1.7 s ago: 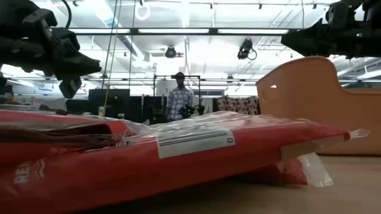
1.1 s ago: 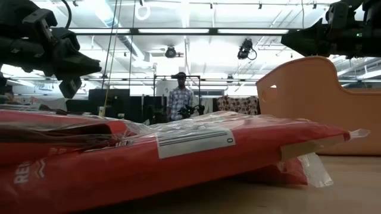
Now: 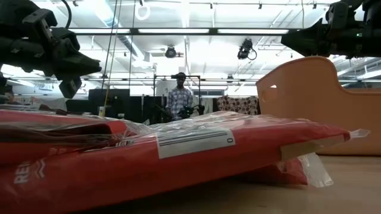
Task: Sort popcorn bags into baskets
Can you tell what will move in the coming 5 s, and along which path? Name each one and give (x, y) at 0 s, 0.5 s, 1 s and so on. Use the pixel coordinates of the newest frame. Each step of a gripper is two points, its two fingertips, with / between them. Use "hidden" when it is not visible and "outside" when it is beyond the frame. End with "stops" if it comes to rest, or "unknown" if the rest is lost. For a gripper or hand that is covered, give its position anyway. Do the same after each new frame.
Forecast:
robot's left gripper: (100, 69)/(99, 66) (100, 69)/(99, 66) (100, 69)/(99, 66) (102, 64)/(101, 61) (99, 62)/(98, 59) outside outside (92, 1)/outside (91, 10)/(89, 7) stops
robot's right gripper: (280, 37)/(280, 41) (280, 37)/(280, 41) (280, 37)/(280, 41) (280, 37)/(280, 41) (280, 37)/(280, 41) (281, 35)/(280, 39) outside (223, 15)/(223, 20) (198, 49)/(198, 52) (205, 90)/(202, 92) (221, 107)/(216, 114)

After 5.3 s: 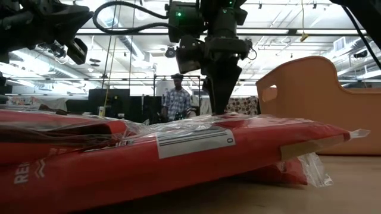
red popcorn bag: (262, 153) (264, 154) (221, 102) (205, 51) (229, 0) (283, 41) (337, 82) (349, 101) (353, 114) (370, 119) hidden
red popcorn bag with barcode: (170, 159) (169, 160) (171, 167) (171, 171) stops
robot's left gripper: (92, 13)/(90, 10) (92, 14)/(90, 10) (92, 15)/(90, 11) (92, 15)/(90, 11) (92, 5)/(89, 2) (94, 7)/(92, 4) stops
robot's right gripper: (220, 112)/(217, 117) (220, 114)/(220, 115) (212, 61)/(212, 61) (223, 8)/(222, 7) outside (323, 22)/(323, 22) (338, 52)/(338, 52) (343, 66)/(343, 66) (349, 86)/(349, 86) (377, 91)/(376, 91) outside

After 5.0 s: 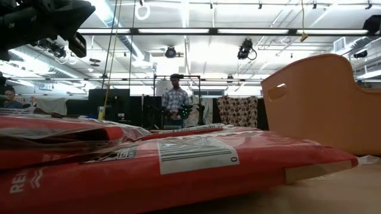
red popcorn bag: (182, 134) (182, 134) (182, 134) (182, 134) (182, 134) (182, 133) (182, 128) (188, 106) (218, 18) (318, 23) (352, 69)
robot's right gripper: outside (372, 67)/(357, 63) (262, 42)/(259, 44) (219, 88)/(215, 84) (174, 123)/(172, 111) (169, 139)/(168, 126) (177, 140)/(177, 135) (180, 94)/(180, 94) outside outside (365, 49)/(365, 50)

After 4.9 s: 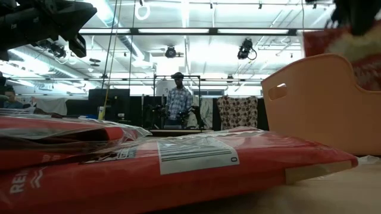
red popcorn bag: (351, 61) (357, 104) hidden hidden hidden hidden hidden hidden hidden hidden hidden
red popcorn bag: (219, 136) (219, 136) (219, 136) (219, 136) (219, 136) (219, 136) (219, 136) (219, 136) (201, 140) (188, 129) (187, 93)
robot's right gripper: (359, 37)/(359, 38) (368, 75)/(366, 76) (355, 81)/(351, 89) (289, 48)/(288, 55) (237, 60)/(235, 62) (236, 102)/(227, 99) (259, 133)/(244, 120) (260, 138)/(244, 121) (247, 141)/(240, 133) (235, 112)/(235, 112) (214, 49)/(214, 49)

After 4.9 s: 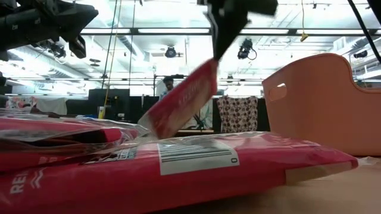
red popcorn bag: (181, 102) (209, 54) (238, 12) (278, 6) (341, 31) hidden hidden hidden hidden hidden hidden
robot's left gripper: (97, 12)/(95, 9) (97, 11)/(95, 9) (97, 11)/(95, 9) (97, 11)/(95, 9) (97, 11)/(95, 9) (97, 12)/(95, 9) (97, 12)/(96, 9) (97, 13)/(96, 10) (99, 16)/(98, 14) (100, 19)/(98, 16) (101, 20)/(99, 17)
robot's right gripper: (218, 58)/(218, 58) (219, 12)/(219, 12) outside outside outside (356, 27)/(356, 27) (356, 70)/(356, 70) (341, 68)/(333, 68) (258, 28)/(255, 30) (166, 60)/(163, 57) (119, 116)/(119, 101)

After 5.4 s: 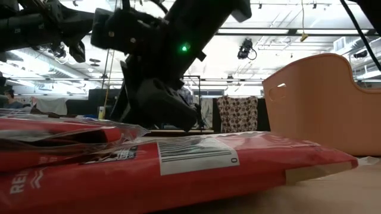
red popcorn bag: (65, 131) (65, 131) (65, 130) (65, 128) (101, 76) (188, 12) (258, 0) (299, 8) (339, 38) hidden hidden
robot's right gripper: (117, 136)/(115, 116) (114, 139)/(111, 121) (118, 149)/(113, 138) (122, 128)/(122, 127) (150, 51)/(150, 50) outside outside outside outside outside outside

